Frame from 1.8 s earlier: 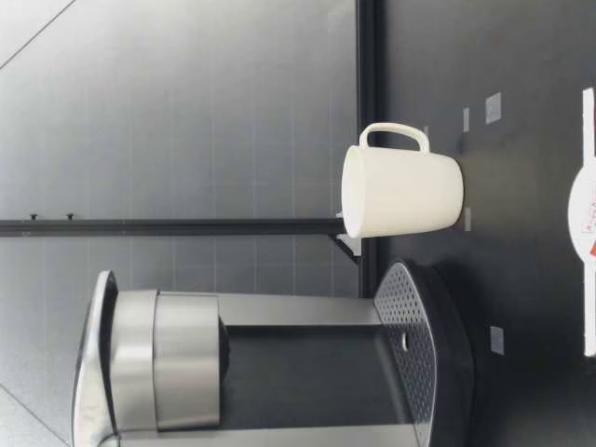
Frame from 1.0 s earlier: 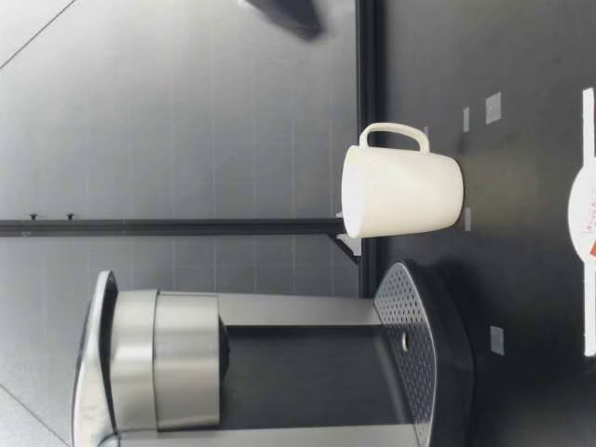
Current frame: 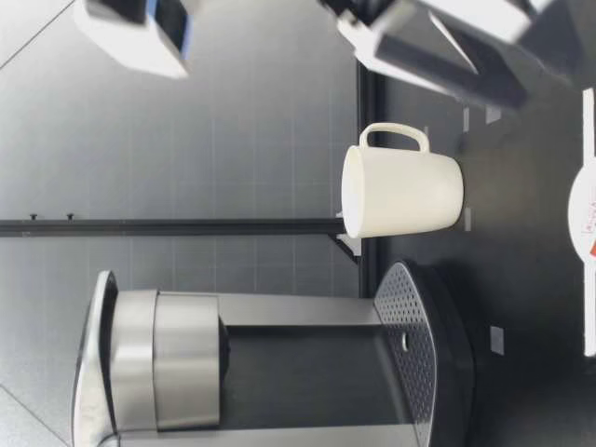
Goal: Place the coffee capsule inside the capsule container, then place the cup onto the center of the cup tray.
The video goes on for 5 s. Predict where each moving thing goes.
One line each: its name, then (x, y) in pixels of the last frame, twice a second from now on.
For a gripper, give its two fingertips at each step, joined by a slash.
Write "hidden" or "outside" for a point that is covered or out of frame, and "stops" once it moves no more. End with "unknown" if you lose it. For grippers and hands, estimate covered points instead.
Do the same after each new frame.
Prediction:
white coffee capsule: (586, 211) (586, 211) (586, 213) (588, 220) (589, 223) (588, 230) (513, 220) (400, 192) (355, 159) (347, 154) (338, 156)
right gripper: (572, 71)/(521, 101) (587, 137)/(555, 155) (594, 189)/(580, 197) (594, 213)/(584, 218) (594, 240)/(586, 241) (594, 246)/(592, 248) (509, 225)/(499, 229) (380, 188)/(360, 193) (334, 156)/(321, 162) (326, 150)/(314, 156) (318, 151)/(306, 157)
left gripper: outside outside outside outside outside outside outside (122, 386)/(119, 385) (146, 362)/(142, 360) (120, 330)/(115, 329) (105, 323)/(100, 322)

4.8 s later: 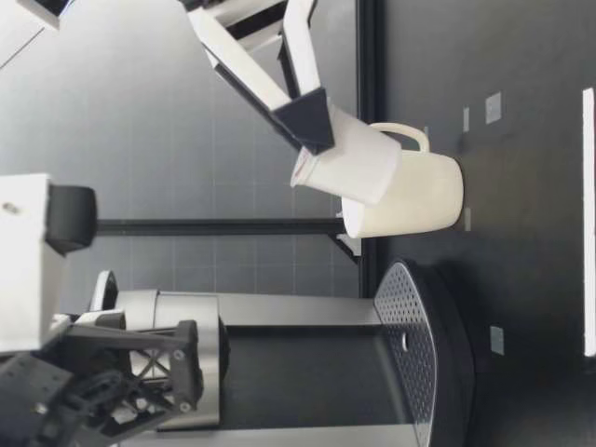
white coffee capsule: (346, 154) (326, 159) (306, 165) (248, 179) (69, 222) (32, 243) (65, 284) (85, 299) (104, 313) (120, 325) (126, 326)
silver coffee machine lid: (116, 363) (103, 364) (90, 365) (75, 367) (56, 371) (47, 374) stops
right gripper: (326, 150)/(314, 156) (305, 153)/(295, 158) (285, 155)/(275, 160) (225, 168)/(219, 171) (42, 214)/(47, 215) (10, 246)/(15, 245) (46, 291)/(52, 287) (68, 307)/(73, 302) (91, 323)/(95, 316) (107, 336)/(110, 327) (97, 334)/(104, 323)
left gripper: (116, 318)/(111, 318) (88, 330)/(83, 328) (60, 341)/(56, 339) (30, 357)/(27, 354) (0, 388)/(0, 385) (0, 407)/(0, 404) outside outside outside outside outside

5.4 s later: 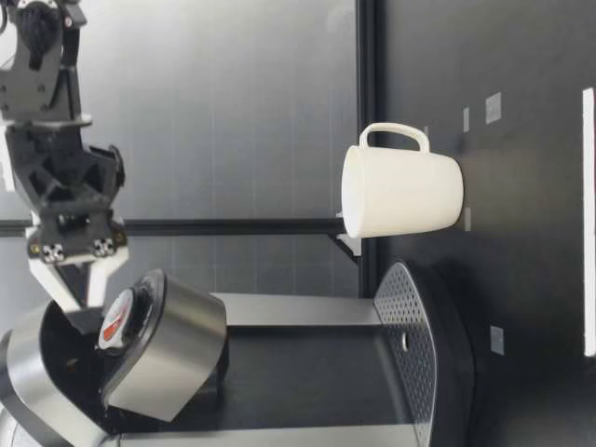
silver coffee machine lid: (47, 374) (47, 374) (49, 373) (82, 367) (103, 364) (116, 363) stops
right gripper: (89, 333)/(99, 319) (6, 259)/(14, 251) (0, 170)/(0, 168) (0, 146)/(0, 145) (0, 131)/(0, 132) (0, 124)/(1, 125) (112, 140)/(114, 139) (196, 111)/(183, 118) (283, 120)/(271, 129) (348, 129)/(337, 138) (381, 138)/(368, 144)
left gripper: outside outside outside (13, 398)/(11, 396) (34, 379)/(32, 377) (69, 347)/(67, 345) (9, 369)/(7, 367) (25, 409)/(22, 406) outside outside outside

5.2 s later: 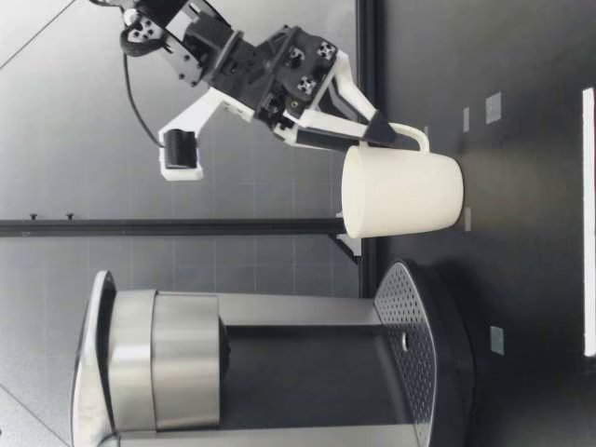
cream mug: (400, 188) (400, 190) (384, 213) (346, 264) (348, 299) (351, 316) (351, 321) (351, 324) (353, 326) stops
right gripper: (394, 142)/(381, 147) (394, 145)/(387, 147) (381, 168)/(376, 168) (346, 219)/(342, 219) (350, 257)/(346, 256) (354, 275)/(351, 273) (354, 281)/(351, 278) (348, 274)/(345, 269) (334, 248)/(331, 244) (320, 212)/(318, 210) (311, 172)/(309, 170)
left gripper: outside outside (2, 429)/(0, 427) outside outside outside outside outside outside outside (19, 376)/(17, 374)

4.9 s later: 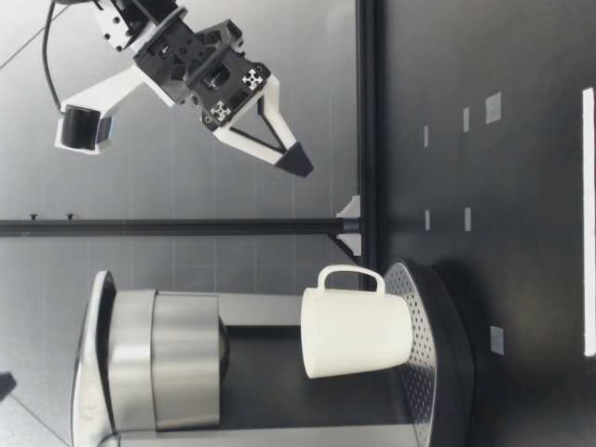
right gripper: (309, 173)/(308, 171) (314, 166)/(312, 165) (314, 161)/(312, 160) (316, 160)/(314, 158) (315, 161)/(313, 159) (315, 161)/(313, 159) (322, 156)/(320, 154) (305, 154)/(303, 152) (251, 147)/(250, 145) (159, 134)/(160, 132) (67, 121)/(70, 119)
left gripper: (14, 379)/(12, 376) (47, 366)/(45, 364) (72, 359)/(71, 357) (75, 358)/(74, 355) (77, 349)/(75, 346) (78, 332)/(76, 330) (80, 331)/(78, 328) (41, 320)/(39, 317) (1, 309)/(0, 306) outside outside

